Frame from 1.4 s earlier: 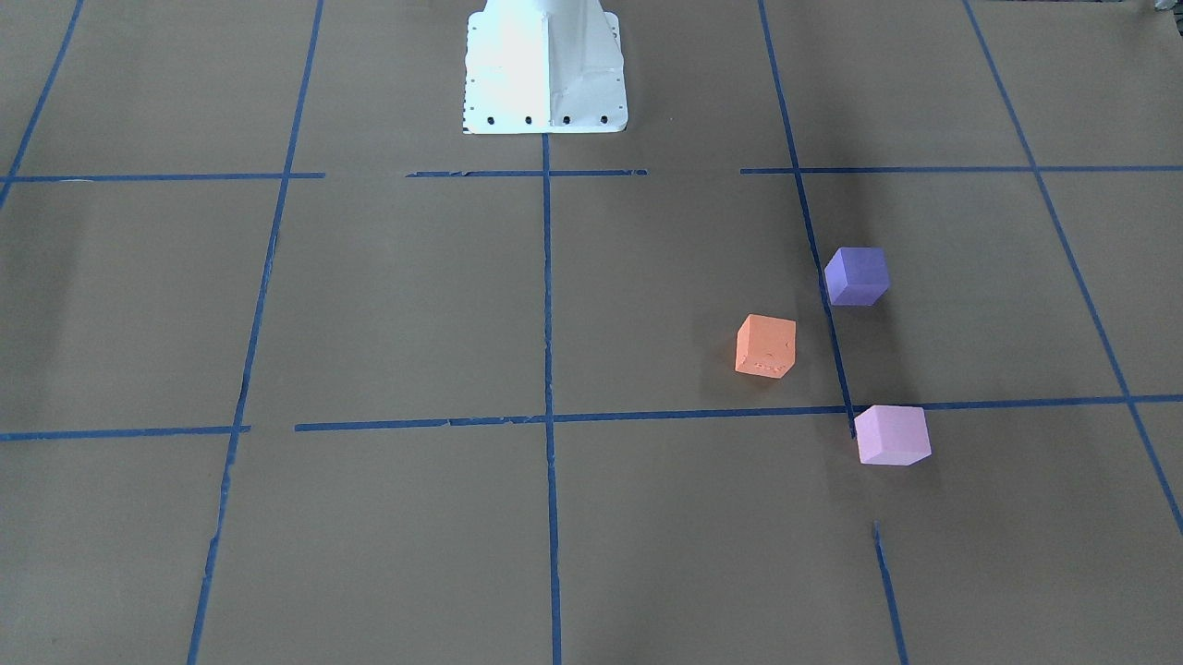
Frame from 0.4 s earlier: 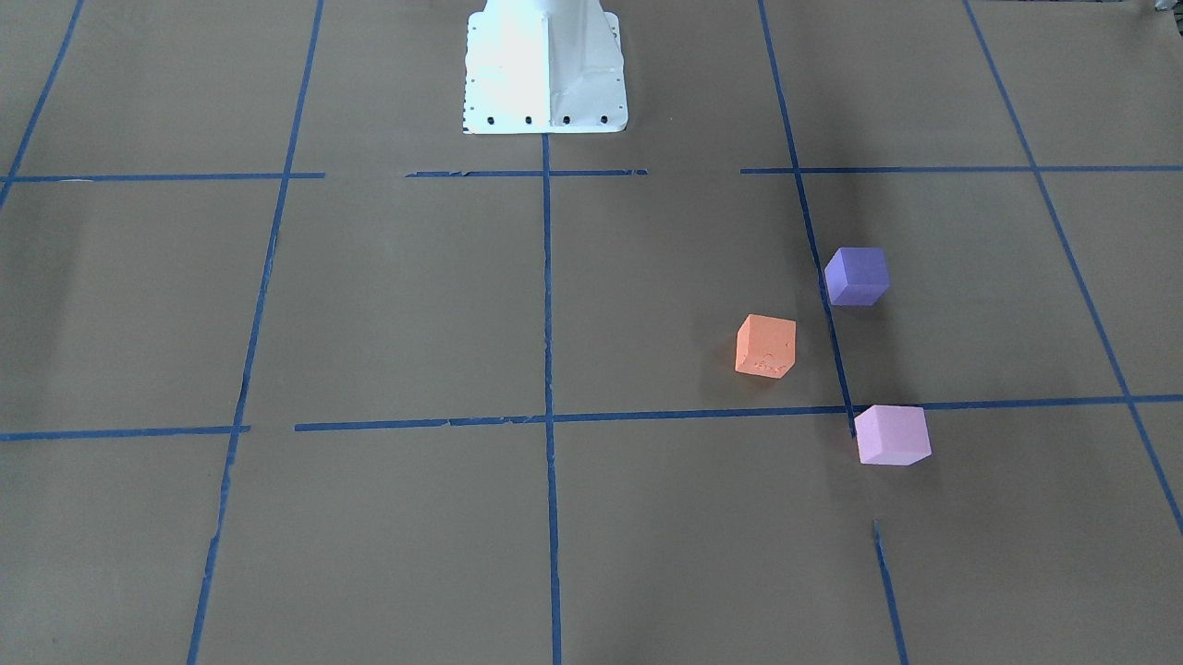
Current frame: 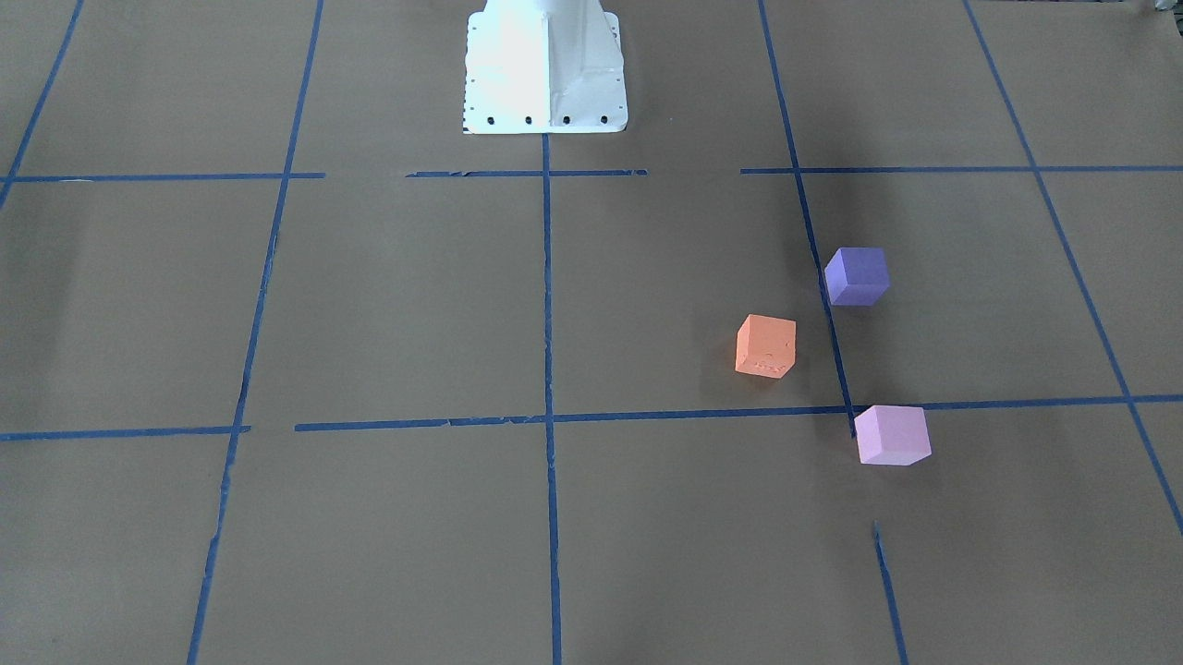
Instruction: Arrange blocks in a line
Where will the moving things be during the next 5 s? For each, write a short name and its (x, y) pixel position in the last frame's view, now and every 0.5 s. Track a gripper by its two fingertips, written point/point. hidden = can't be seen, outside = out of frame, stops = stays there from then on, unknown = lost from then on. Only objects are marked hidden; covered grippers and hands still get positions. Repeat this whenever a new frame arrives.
robot's left gripper: outside outside/(1131, 261) (1039, 319)/(966, 306) (898, 342)/(829, 321) (814, 351)/(750, 331) (792, 346)/(730, 331) (802, 346)/(739, 335) (796, 349)/(734, 337) (796, 354)/(735, 343) (784, 355)/(734, 345) (799, 351)/(756, 343)

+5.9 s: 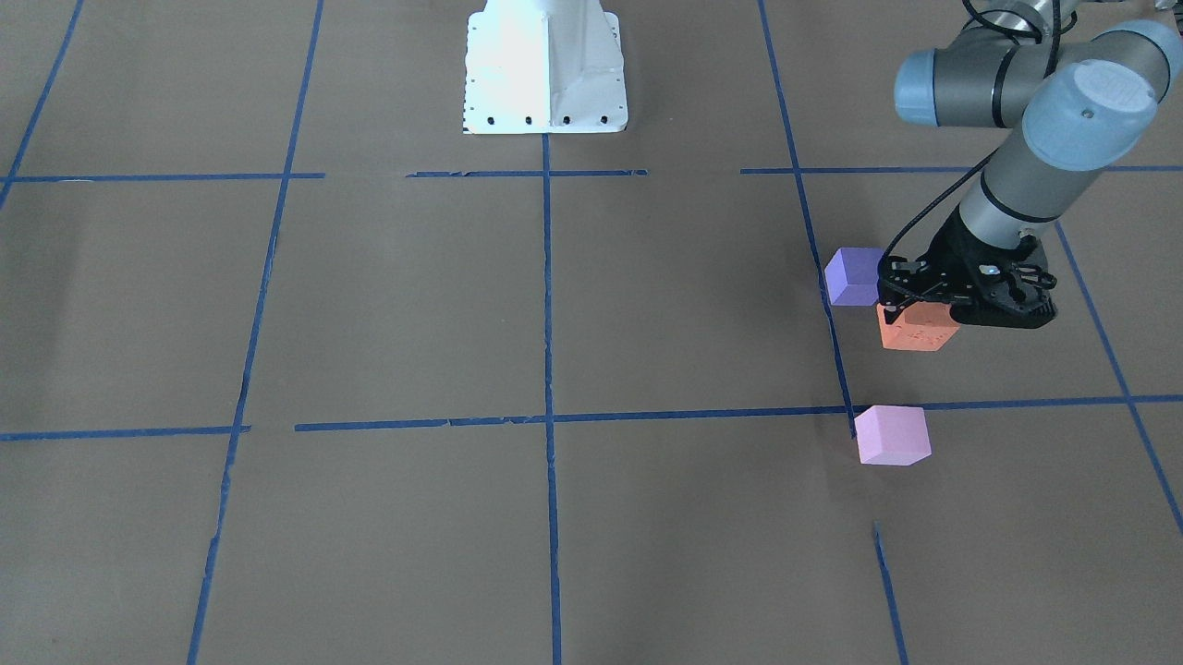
orange block: (917, 320) (908, 333) (897, 343) (882, 346) (876, 347) stops
robot's left gripper: (932, 324)/(887, 320) (925, 340)/(883, 335) (910, 353)/(869, 349) (891, 354)/(851, 351) (890, 354)/(851, 351) (889, 354)/(850, 352) (888, 355)/(849, 352) (891, 356)/(845, 352) (899, 352)/(838, 347) (902, 344)/(840, 337) (927, 332)/(861, 327)

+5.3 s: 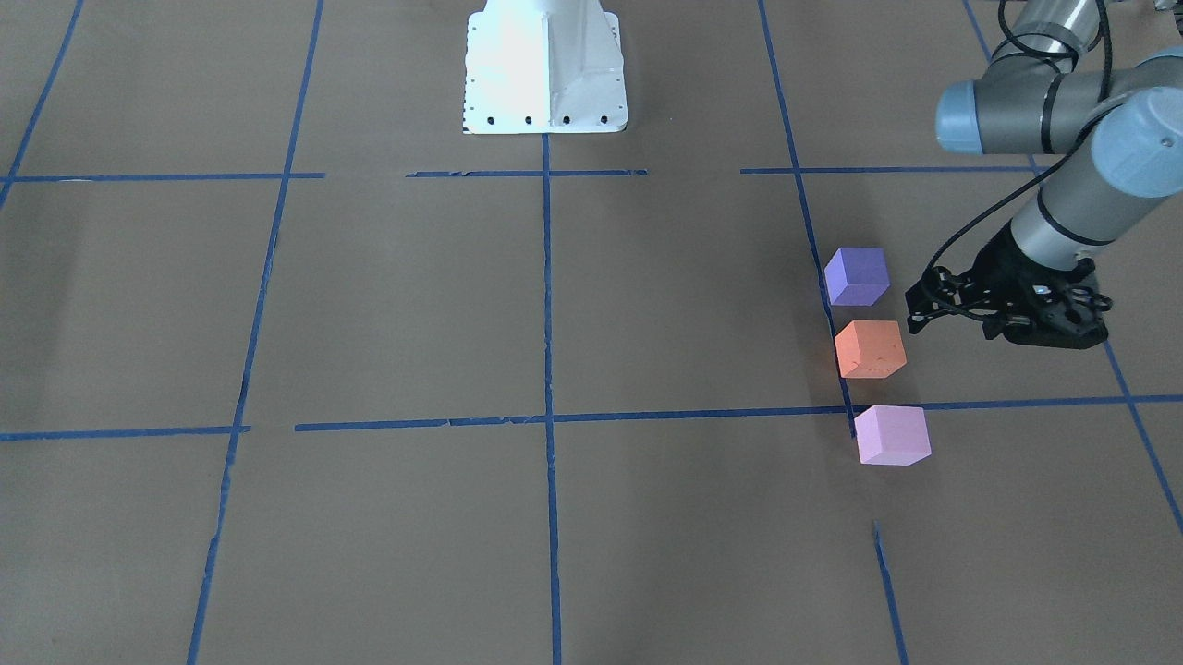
robot's left gripper: (979, 335)/(910, 329) (1155, 327)/(1074, 314) outside outside outside outside outside stops

